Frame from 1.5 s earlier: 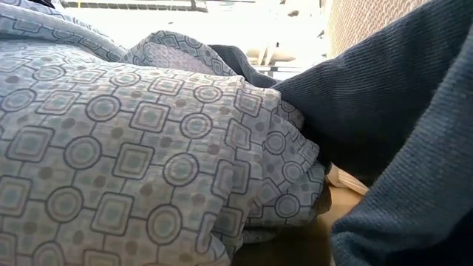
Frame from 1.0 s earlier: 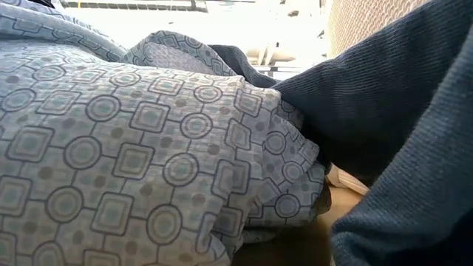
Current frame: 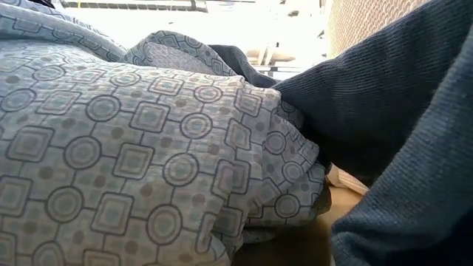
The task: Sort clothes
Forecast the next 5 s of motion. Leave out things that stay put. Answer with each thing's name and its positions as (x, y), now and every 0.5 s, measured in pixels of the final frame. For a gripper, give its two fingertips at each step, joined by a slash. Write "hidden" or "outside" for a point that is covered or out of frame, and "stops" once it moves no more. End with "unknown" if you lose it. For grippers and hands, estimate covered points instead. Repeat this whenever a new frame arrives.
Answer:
dark purple sock: hidden hidden hidden hidden hidden hidden hidden hidden hidden (137, 27) (142, 18)

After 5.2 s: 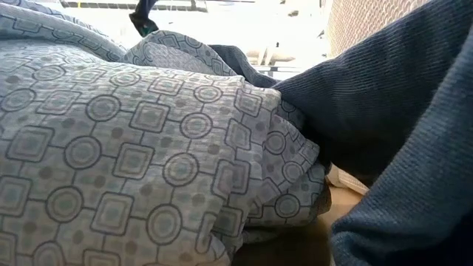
left gripper: outside outside outside (115, 69)/(123, 66) (115, 71)/(123, 68) (120, 62)/(128, 59) (125, 44)/(129, 43) (138, 32)/(140, 30) outside outside outside

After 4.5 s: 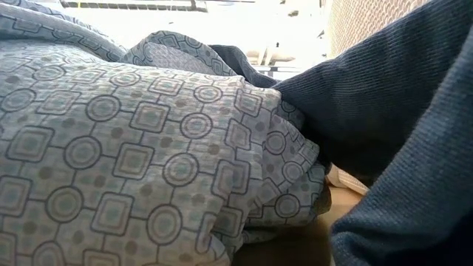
left gripper: outside outside (92, 35)/(117, 43) outside outside outside outside outside outside outside (163, 7)/(168, 4)

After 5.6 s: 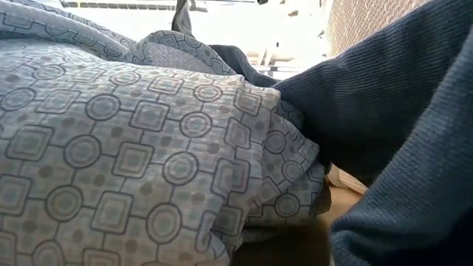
grey and teal sock: (182, 22) (186, 21) (193, 19) (168, 1) hidden (176, 13) hidden hidden hidden hidden hidden
right gripper: outside outside outside outside outside outside (189, 57)/(197, 61) (194, 67)/(202, 70) (195, 69)/(203, 72) (195, 55)/(202, 58) (197, 35)/(203, 37)

